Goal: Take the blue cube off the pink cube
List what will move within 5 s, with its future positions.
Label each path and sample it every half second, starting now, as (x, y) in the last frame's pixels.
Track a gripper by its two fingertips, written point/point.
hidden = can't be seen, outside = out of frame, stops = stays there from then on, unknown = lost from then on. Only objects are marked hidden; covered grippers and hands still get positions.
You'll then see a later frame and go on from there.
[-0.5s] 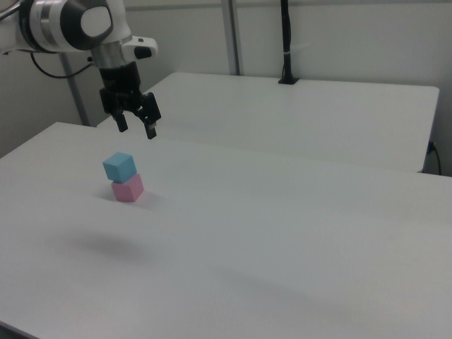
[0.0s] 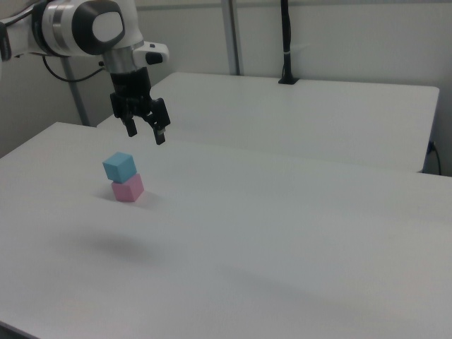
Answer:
blue cube: (119, 167) (119, 167) (119, 167) (120, 167) (120, 167) (121, 167) (131, 166) (141, 165) (152, 166) (172, 182) (188, 194)
black robot gripper: (133, 136)/(160, 143) (124, 139)/(147, 149) (114, 142)/(135, 154) (112, 143)/(132, 155) (109, 145)/(128, 157) (107, 146)/(125, 158) (117, 149)/(135, 161) (127, 152)/(144, 164) (137, 155)/(155, 166) (151, 157)/(172, 165) (162, 158)/(186, 164)

